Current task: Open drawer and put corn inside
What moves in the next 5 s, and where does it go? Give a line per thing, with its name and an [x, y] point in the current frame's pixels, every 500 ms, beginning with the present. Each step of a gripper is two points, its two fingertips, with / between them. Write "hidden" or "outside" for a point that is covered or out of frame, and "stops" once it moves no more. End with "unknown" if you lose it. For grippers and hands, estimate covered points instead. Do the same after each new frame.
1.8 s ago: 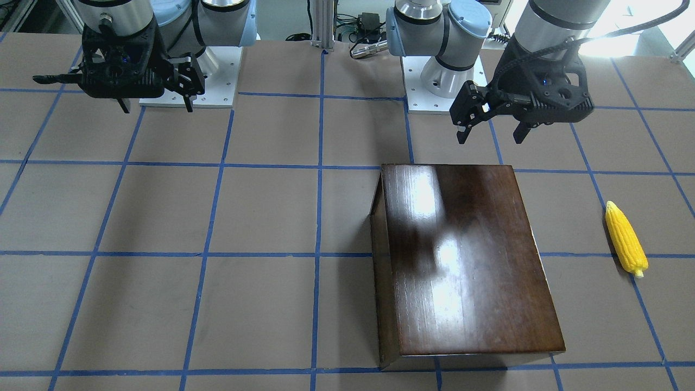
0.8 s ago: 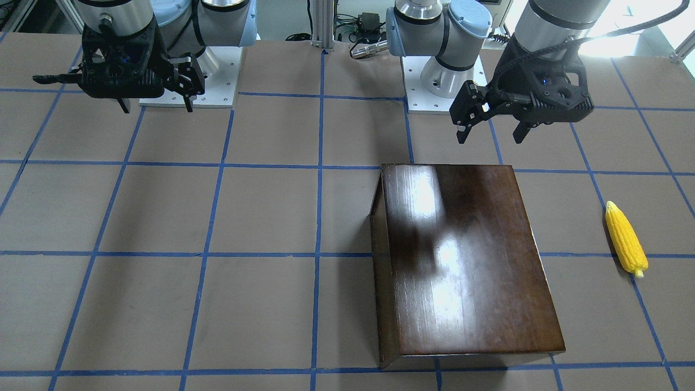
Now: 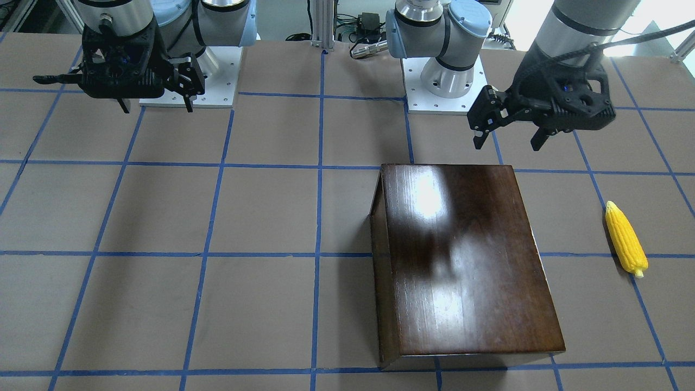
robot's left gripper: [533, 150]/[480, 148] [601, 172]/[551, 170] [652, 196]/[607, 195] [648, 213]/[608, 210] [613, 232]/[582, 225] [592, 249]/[566, 241] [575, 264]/[549, 255] [564, 268]/[539, 259] [557, 269]/[533, 261] stops

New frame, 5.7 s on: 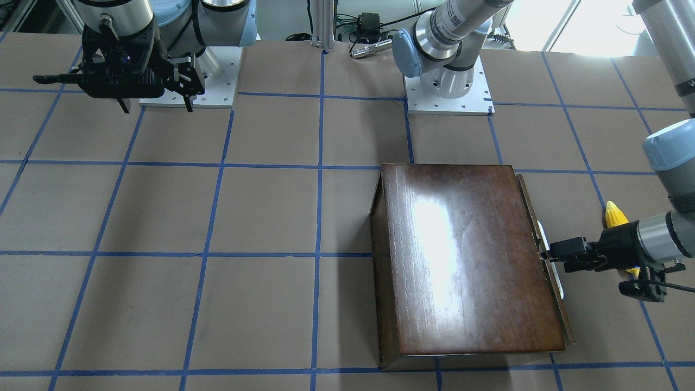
wooden drawer with metal handle: [491, 258] [500, 258] [509, 258] [516, 258] [523, 258] [529, 258] [534, 258] stops
robot's left gripper: [563, 267]/[537, 260] [571, 265]/[545, 258] [579, 262]/[554, 256] [587, 259]/[562, 254] [593, 256]/[569, 252] [601, 254]/[576, 250] [605, 252]/[580, 248] [613, 248]/[588, 245] [642, 231]/[610, 228] [682, 212]/[645, 212] outside/[658, 229]

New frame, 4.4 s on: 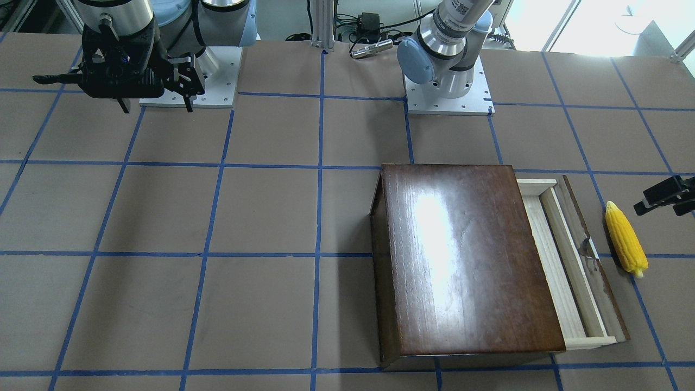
yellow corn cob: [625, 238] [625, 238] [625, 238] [625, 238] [625, 238] [626, 238] [633, 237] [651, 218] [670, 199] [639, 205] [596, 216]
robot's left gripper: [670, 213]/[634, 212] outside/[660, 223] [679, 240]/[642, 240] [657, 252]/[623, 250] [641, 254]/[608, 252] [637, 255]/[608, 253] [635, 253]/[619, 252] [661, 241]/[644, 240] [671, 220]/[657, 219] [619, 234]/[617, 234] [573, 243]/[571, 243]

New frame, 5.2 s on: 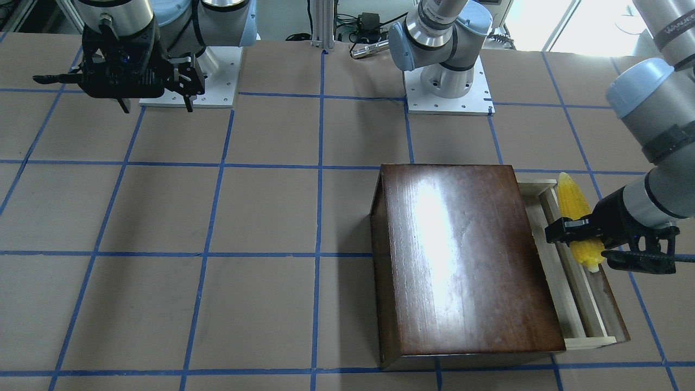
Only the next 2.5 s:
yellow corn cob: [579, 220] [569, 230] [560, 240] [553, 247] stops
robot's left gripper: [565, 245]/[563, 245] [574, 247]/[551, 245] [598, 238]/[552, 233] [602, 180]/[552, 174] [572, 146]/[519, 139] [528, 139]/[474, 136]

